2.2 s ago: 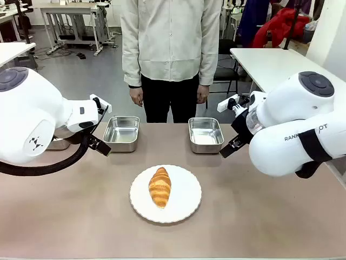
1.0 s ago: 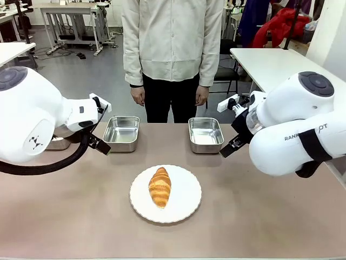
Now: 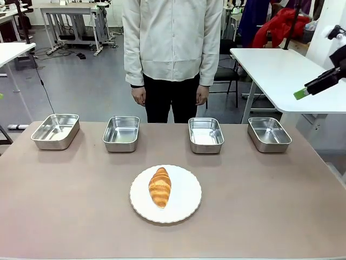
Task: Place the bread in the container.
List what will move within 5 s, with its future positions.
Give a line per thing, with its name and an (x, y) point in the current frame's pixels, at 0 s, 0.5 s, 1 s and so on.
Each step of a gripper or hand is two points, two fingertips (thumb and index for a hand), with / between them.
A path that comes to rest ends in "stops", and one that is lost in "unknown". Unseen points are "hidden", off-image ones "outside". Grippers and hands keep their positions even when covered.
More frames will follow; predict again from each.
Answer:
robot's left gripper: (7, 101)/(1, 92) (9, 102)/(2, 93) outside outside outside stops
robot's right gripper: (306, 89)/(295, 96) (306, 90)/(296, 98) (327, 81)/(319, 87) (328, 73)/(322, 78) stops

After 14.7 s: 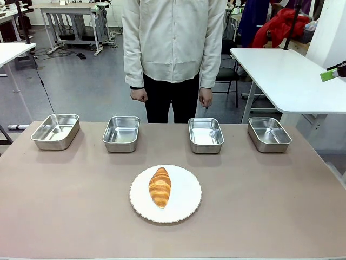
hand on the left: (146, 100)/(144, 102) (144, 99)/(141, 102) (144, 100)/(141, 102) (145, 101)/(142, 103) (145, 102)/(143, 103) (145, 102)/(143, 103) (146, 102)/(144, 103) (146, 102)/(144, 103) (147, 99)/(146, 101) (154, 98)/(152, 100) (158, 98)/(156, 100)
hand on the right: (201, 103)/(204, 107) (198, 103)/(200, 106) (196, 103)/(198, 105) (196, 102)/(198, 105) (196, 102)/(198, 105) (197, 102)/(198, 104) (197, 102)/(199, 104) (199, 105)/(201, 109) (199, 108)/(203, 113) (198, 110)/(202, 117) (197, 111)/(202, 118)

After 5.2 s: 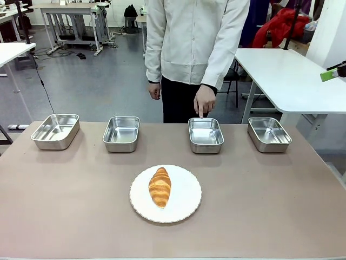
hand on the left: (159, 97)/(157, 99) (148, 98)/(146, 100) (136, 105)/(134, 107) (137, 105)/(134, 107) (138, 104)/(135, 106) stops
robot's right gripper: (328, 73)/(322, 77) (324, 72)/(318, 77) (262, 59)/(252, 59) (201, 100)/(180, 100) (185, 139)/(159, 143) (186, 137)/(160, 141) (177, 168)/(147, 172) (174, 187)/(144, 191) (177, 192)/(148, 194) (176, 196)/(149, 195) (172, 194)/(148, 194)

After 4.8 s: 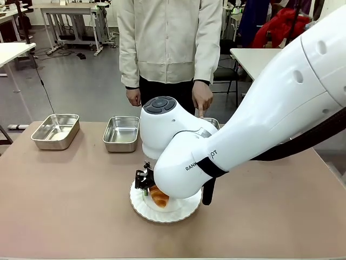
croissant: (160, 187) (159, 187) (160, 186) (162, 182) (173, 163) (201, 133) (203, 131) (206, 129) (207, 131) (207, 135) (207, 138)
robot's right gripper: (173, 195)/(148, 194) (166, 194)/(153, 193) (166, 194)/(154, 193) (165, 191)/(158, 191) (174, 173)/(167, 173) (200, 140)/(194, 140) (211, 133)/(193, 133) (212, 132)/(196, 132) (217, 120)/(196, 121) stops

